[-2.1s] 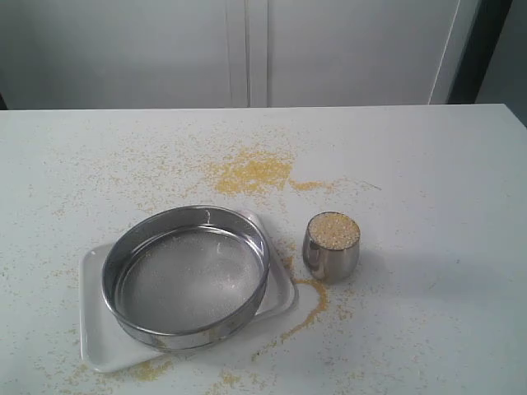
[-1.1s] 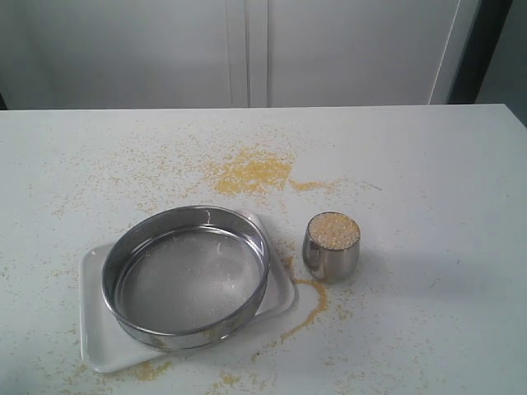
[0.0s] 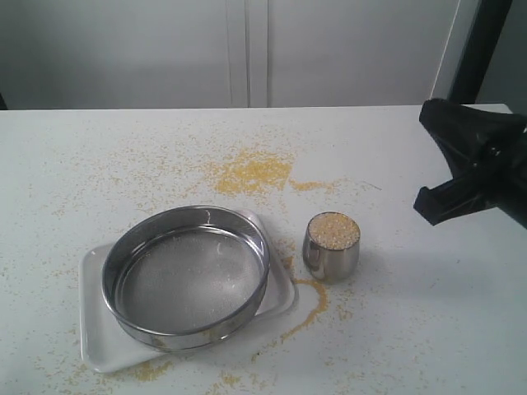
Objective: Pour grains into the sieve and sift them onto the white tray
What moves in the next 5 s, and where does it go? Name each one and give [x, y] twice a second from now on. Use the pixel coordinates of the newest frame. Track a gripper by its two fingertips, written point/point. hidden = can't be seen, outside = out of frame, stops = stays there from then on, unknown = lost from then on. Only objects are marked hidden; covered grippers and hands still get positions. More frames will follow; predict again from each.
robot's right gripper: [427, 107]/[427, 107] [365, 161]/[424, 135] [358, 191]/[415, 171] [331, 209]/[382, 186] [309, 222]/[357, 198] [304, 239]/[349, 211] [299, 248]/[343, 220] [299, 260]/[341, 232] [298, 258]/[340, 229] [298, 258]/[339, 229] [299, 257]/[336, 232]

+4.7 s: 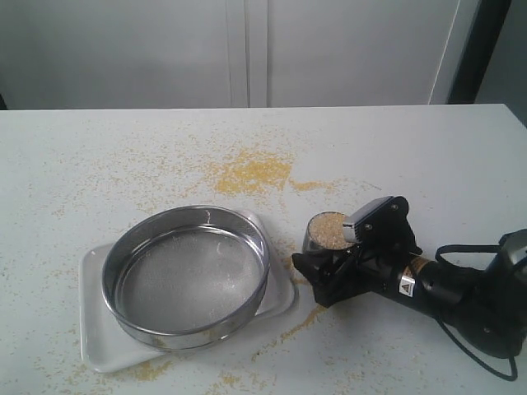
small steel cup: [331, 247] [332, 245] [335, 238] [333, 219] [319, 201] [278, 203] [242, 206] [220, 204] [215, 204] [214, 207] [217, 216]
robot's right gripper: [297, 259]/[338, 231] [299, 257]/[336, 232] [305, 258]/[341, 230] [303, 235]/[339, 201] [284, 226]/[318, 188] [245, 235]/[279, 192] [213, 243]/[247, 192] [197, 243]/[230, 189] [201, 243]/[222, 185] [216, 247]/[229, 188] [220, 256]/[230, 198]

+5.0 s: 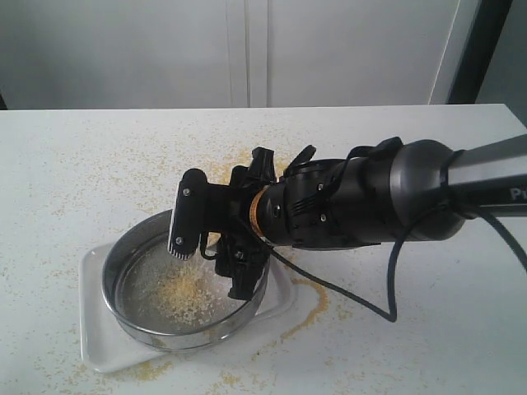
small steel cup: [217, 216] [218, 212] [220, 207] [222, 201] [222, 197] [222, 195] [223, 192] [222, 184] [223, 177] stops
robot's right gripper: [220, 256]/[230, 198] [217, 243]/[225, 186] [225, 241]/[229, 184] [229, 238]/[231, 181] [228, 230]/[229, 173] [231, 224]/[225, 168] [232, 219]/[221, 163] [232, 210]/[219, 155] [235, 201]/[218, 147] [239, 196]/[221, 143] [242, 193]/[223, 140]

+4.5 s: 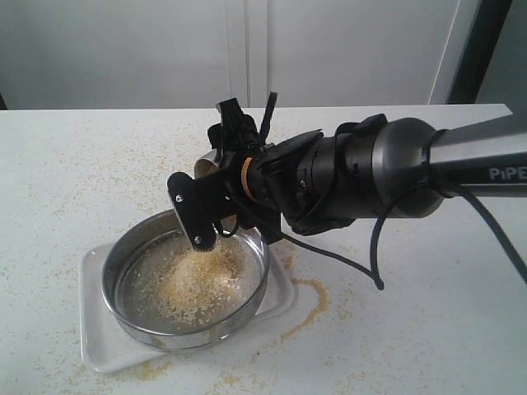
small steel cup: [226, 175] [224, 176] [221, 177] [218, 179] [217, 186] [217, 194] [217, 195] [219, 192] [220, 190] [219, 193] [213, 200]
robot's right gripper: [239, 196]/[221, 143] [242, 193]/[223, 140] [235, 197]/[213, 144] [232, 200]/[207, 149] [238, 224]/[211, 177] [240, 221]/[212, 175] [241, 217]/[211, 172] [237, 214]/[204, 171] [240, 207]/[200, 169] [234, 211]/[190, 178] [235, 207]/[184, 183]

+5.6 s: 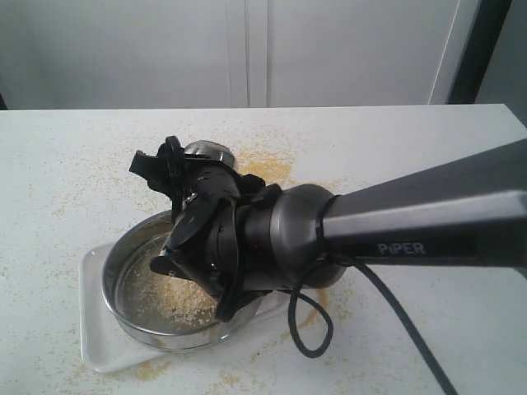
small steel cup: [207, 175] [169, 160] [210, 147] [251, 133] [322, 132] [388, 144] [356, 175] [333, 193] [328, 191] stops
robot's right gripper: [228, 179]/[174, 159] [183, 188]/[166, 125] [94, 198]/[138, 134] [176, 176]/[218, 143] [314, 127]/[356, 121] [350, 158]/[394, 155] [314, 200]/[351, 189] [303, 202]/[338, 190] [299, 202]/[333, 186] [296, 207]/[330, 187] [294, 187]/[330, 165]

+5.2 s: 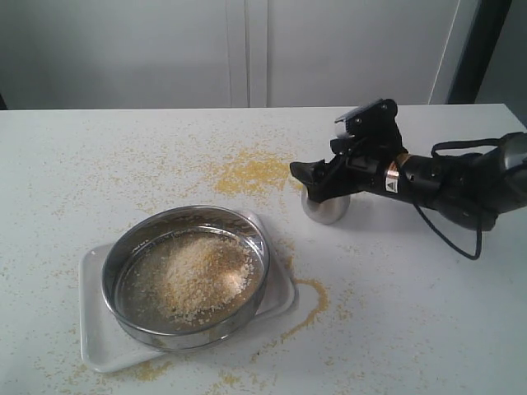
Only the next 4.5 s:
robot's right gripper: [293, 168]/[330, 146] [313, 139]/[332, 127] [335, 128]/[335, 128] [462, 72]/[462, 72] outside outside outside [517, 267]/[517, 267] stops

